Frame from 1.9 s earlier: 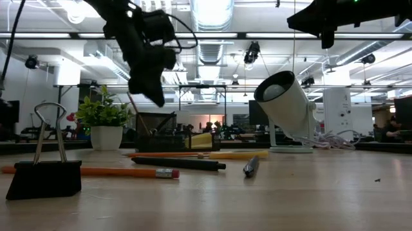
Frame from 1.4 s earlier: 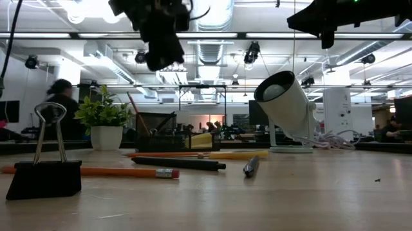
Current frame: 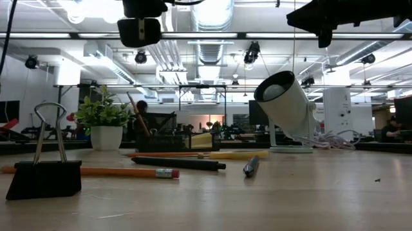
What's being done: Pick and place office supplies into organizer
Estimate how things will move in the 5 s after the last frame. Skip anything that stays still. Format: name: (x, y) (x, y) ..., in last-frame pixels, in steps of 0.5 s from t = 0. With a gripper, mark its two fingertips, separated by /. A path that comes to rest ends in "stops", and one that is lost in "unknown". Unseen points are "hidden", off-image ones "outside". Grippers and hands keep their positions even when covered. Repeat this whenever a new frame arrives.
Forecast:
robot's left gripper: (162, 5)/outside outside outside outside outside outside outside outside outside outside outside
robot's right gripper: (285, 18)/(285, 21) (285, 24)/(286, 27) stops

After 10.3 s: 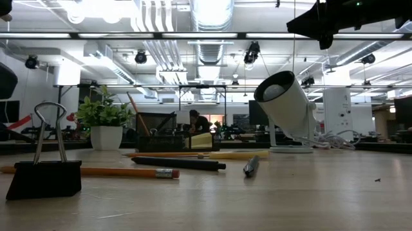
small dark blue cap: hidden hidden hidden hidden (34, 93) (89, 87) (132, 83) (165, 82) (163, 90) (161, 98) (161, 106)
robot's left gripper: outside outside outside outside (32, 88)/(28, 87) (89, 87)/(88, 87) (132, 79)/(132, 79) (165, 79)/(166, 79) (170, 85)/(171, 85) (163, 94)/(164, 93) (155, 107)/(156, 107)

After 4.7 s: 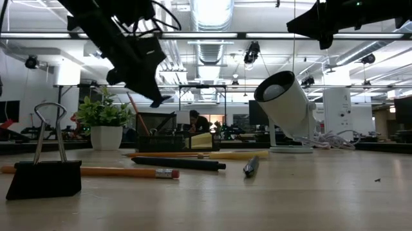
small dark blue cap: (160, 101) (161, 110) (161, 120) (162, 128) (159, 131) (158, 133) hidden hidden hidden hidden hidden
robot's left gripper: (159, 98)/(161, 98) (152, 111)/(153, 111) (158, 108)/(159, 108) (161, 120)/(162, 120) (157, 124)/(158, 124) (156, 124)/(157, 125) (157, 122)/(159, 125) (163, 111)/(167, 114) (181, 96)/(184, 96) (198, 69)/(201, 66) (200, 43)/(198, 34)

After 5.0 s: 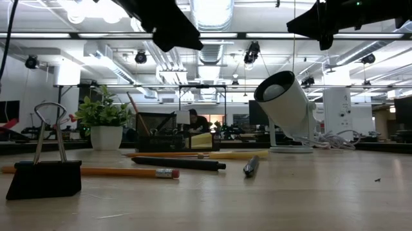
black binder clip: (46, 160) (46, 160) (46, 160) (46, 160) (46, 160) (46, 160) (46, 160) (46, 160) (46, 160) (48, 160) (54, 154)
robot's left gripper: (200, 43)/(198, 34) (168, 31)/(161, 13) (111, 27)/outside (69, 37)/outside (54, 91)/(23, 64) (60, 120)/(40, 103) (68, 140)/(49, 130) (67, 148)/(48, 139) (66, 146)/(52, 140) (64, 143)/(64, 143) (54, 144)/(54, 144)

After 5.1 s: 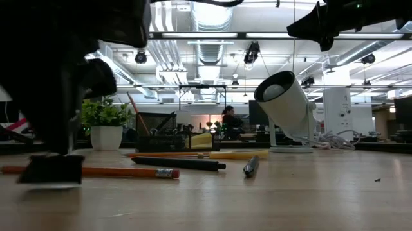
black binder clip: (55, 153) (94, 127) (127, 102) (143, 93) (155, 94) (158, 105) (158, 115) (154, 122) (150, 132) (149, 137) (149, 139)
robot's left gripper: (67, 141)/(67, 141) (121, 113)/(121, 113) (128, 97)/(128, 97) (145, 86)/(145, 86) (158, 88)/(158, 88) (158, 104)/(158, 104) (158, 111)/(158, 111) (154, 115)/(154, 115) (151, 128)/(151, 128) stops

